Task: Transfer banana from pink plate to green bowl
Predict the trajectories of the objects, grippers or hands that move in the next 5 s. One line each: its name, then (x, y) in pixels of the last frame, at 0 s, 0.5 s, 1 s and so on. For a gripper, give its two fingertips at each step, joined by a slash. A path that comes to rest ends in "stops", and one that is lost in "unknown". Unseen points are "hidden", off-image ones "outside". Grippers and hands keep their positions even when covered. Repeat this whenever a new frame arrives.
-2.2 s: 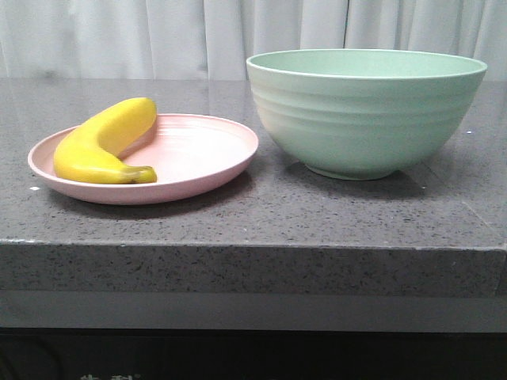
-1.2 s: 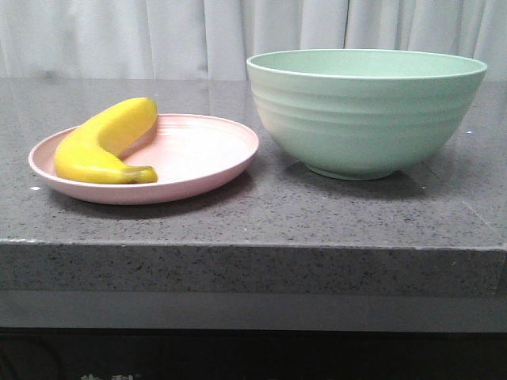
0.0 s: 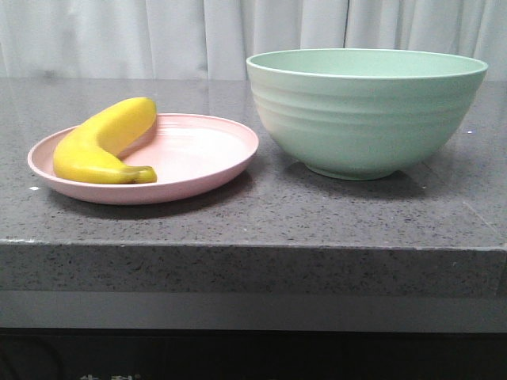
yellow banana: (101, 140) (101, 140) (101, 140) (101, 140) (101, 140) (112, 131) (112, 89) (88, 14) (81, 9) (83, 9) (141, 6)
robot's left gripper: outside outside (10, 54)/(73, 50) (64, 128)/(120, 128) (73, 145)/(128, 146) (90, 148)/(122, 148) (105, 75)/(133, 74) outside outside outside outside

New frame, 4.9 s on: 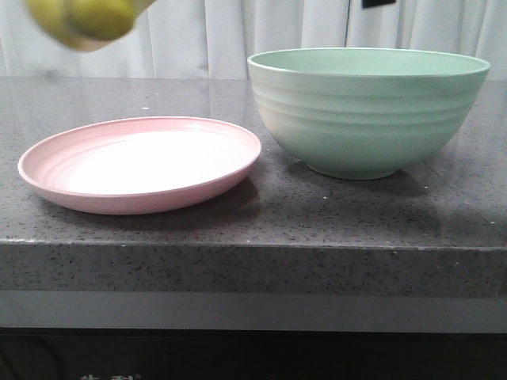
yellow banana: (97, 6) (345, 5) (340, 40) (333, 76) (330, 79) stops
robot's right gripper: outside outside outside/(352, 6) (324, 0)/(350, 9) outside outside outside outside outside outside outside

